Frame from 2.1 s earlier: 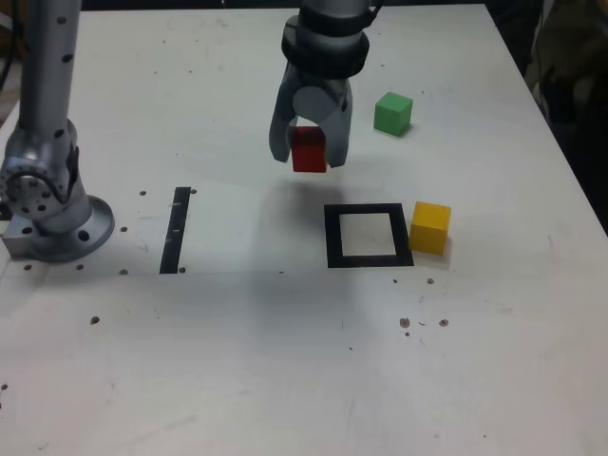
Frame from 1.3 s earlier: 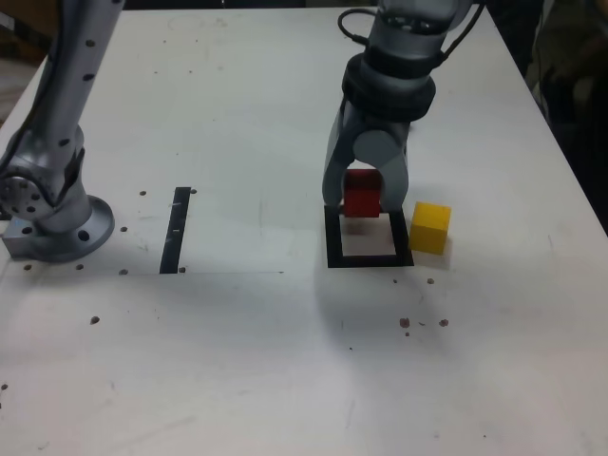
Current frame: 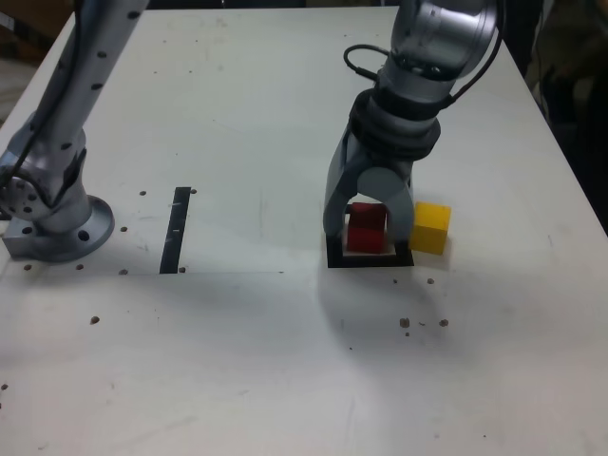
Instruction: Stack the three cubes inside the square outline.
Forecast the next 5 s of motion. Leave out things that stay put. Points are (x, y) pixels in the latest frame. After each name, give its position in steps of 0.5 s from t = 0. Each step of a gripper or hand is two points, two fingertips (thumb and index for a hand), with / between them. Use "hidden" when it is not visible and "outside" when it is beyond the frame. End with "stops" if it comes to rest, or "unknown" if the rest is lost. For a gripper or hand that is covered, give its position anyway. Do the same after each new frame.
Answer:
yellow cube: (430, 228) (430, 228) (430, 228) (431, 228) (431, 229) (434, 230) (441, 231) (420, 221) (392, 207) (364, 193) (358, 198)
gripper: (415, 244)/(338, 223) (438, 200)/(356, 183) (487, 204)/(400, 188) (475, 236)/(399, 215) (461, 240)/(405, 224) (443, 237)/(418, 230) (435, 232)/(428, 230) (395, 170)/(388, 168) (356, 168)/(349, 166) (361, 195)/(353, 192) (355, 200)/(346, 196)

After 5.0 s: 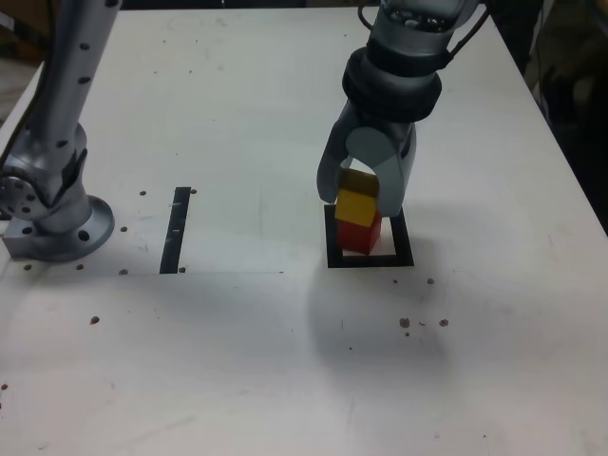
green cube: hidden hidden hidden hidden hidden (393, 114) (393, 114) (393, 114) (393, 114) (390, 114) (389, 92)
gripper: (355, 200)/(346, 196) (364, 207)/(345, 200) (395, 218)/(351, 202) (412, 222)/(342, 196) (412, 180)/(330, 152) (420, 121)/(348, 88) (415, 103)/(355, 69) (412, 139)/(361, 108) (397, 134)/(369, 118) (388, 129)/(375, 122) (382, 108)/(378, 106)

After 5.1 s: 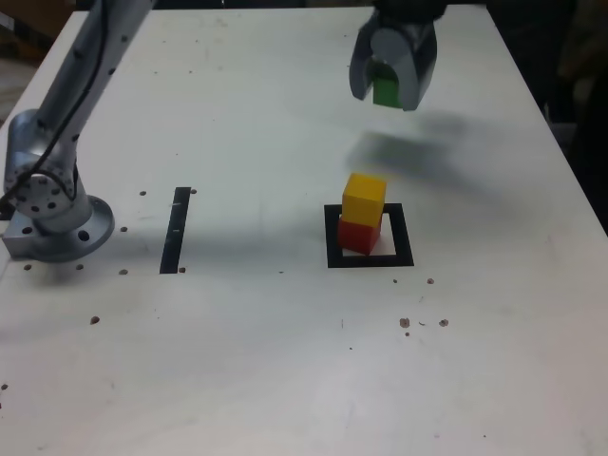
yellow cube: (364, 199) (388, 201) (508, 227) stops
green cube: (389, 86) (359, 82) (346, 133) (349, 164) (363, 184) (384, 199) (406, 213) (412, 222) (421, 247) stops
human hand: outside (406, 213)/(401, 180) (553, 157)/(508, 140) outside outside outside outside outside outside outside outside
gripper: (381, 96)/(377, 94) (350, 94)/(345, 93) (334, 146)/(328, 144) (334, 186)/(328, 184) (339, 192)/(330, 190) (365, 201)/(356, 199) (404, 228)/(395, 226) (432, 247)/(393, 237) (475, 251)/(390, 227) (552, 215)/(456, 194) (555, 233)/(467, 215)

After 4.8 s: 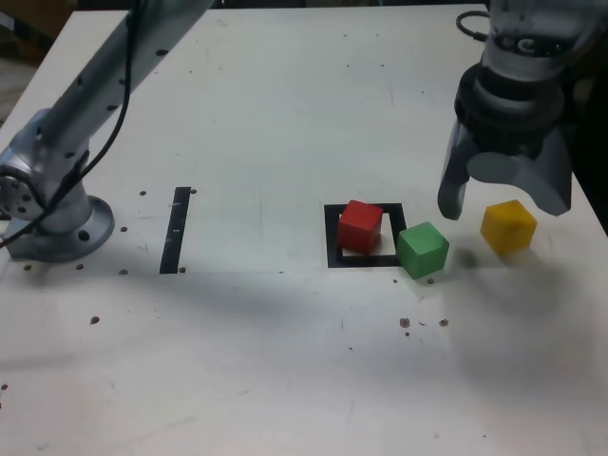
yellow cube: (508, 227) (508, 227) (514, 229) (519, 230) (522, 228) (462, 167) (404, 163) (351, 161) (350, 182) (358, 194) (359, 203)
gripper: (553, 224)/(461, 205) (558, 236)/(477, 222) (544, 257)/(489, 248) (505, 244)/(494, 242) (501, 238)/(499, 237) (441, 178)/(439, 178) (354, 159)/(352, 158) (334, 171)/(332, 171) (335, 191)/(333, 190) (344, 201)/(342, 200) (348, 213)/(343, 211)

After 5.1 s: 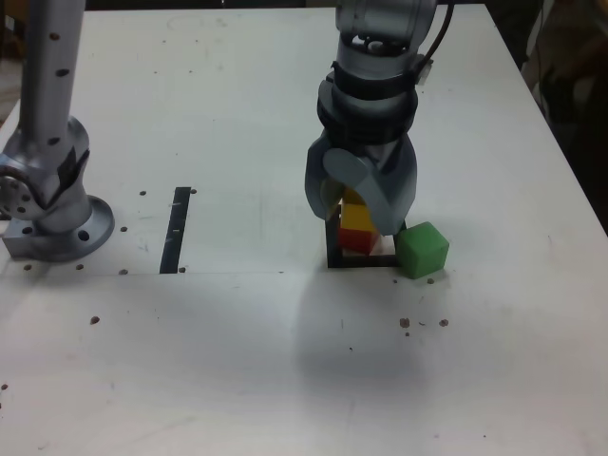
green cube: (423, 251) (423, 251) (423, 251) (423, 251) (423, 251) (423, 251) (423, 251) (424, 252) (425, 251) (428, 249) (440, 237)
gripper: (349, 214)/(344, 212) (369, 224)/(342, 212) (406, 233)/(340, 204) (407, 231)/(330, 197) (407, 193)/(315, 175) (483, 238)/(387, 239) (466, 266)/(380, 274) (474, 251)/(400, 265) (450, 258)/(397, 268) (436, 265)/(410, 271) (428, 250)/(417, 253)

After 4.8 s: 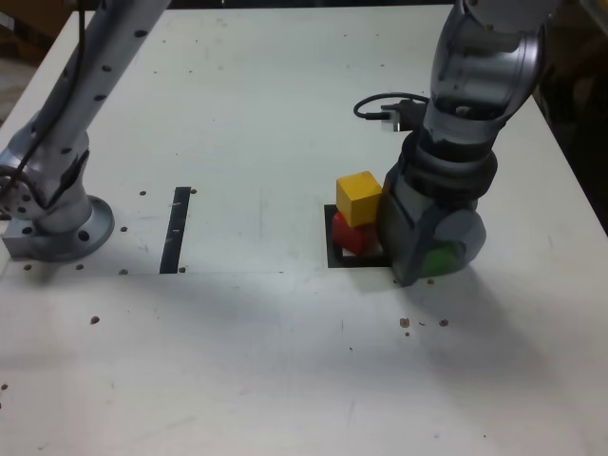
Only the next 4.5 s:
green cube: (431, 249) (438, 211) (387, 157) (354, 169) (361, 171) (362, 170) (356, 173) stops
gripper: (421, 265)/(409, 268) (440, 232)/(427, 232) (375, 166)/(361, 165) (347, 182)/(334, 180) (357, 186)/(343, 184) (375, 191)/(348, 186) (385, 198)/(338, 189) (421, 196)/(333, 179) (378, 168)/(285, 147) (255, 181)/(164, 154)

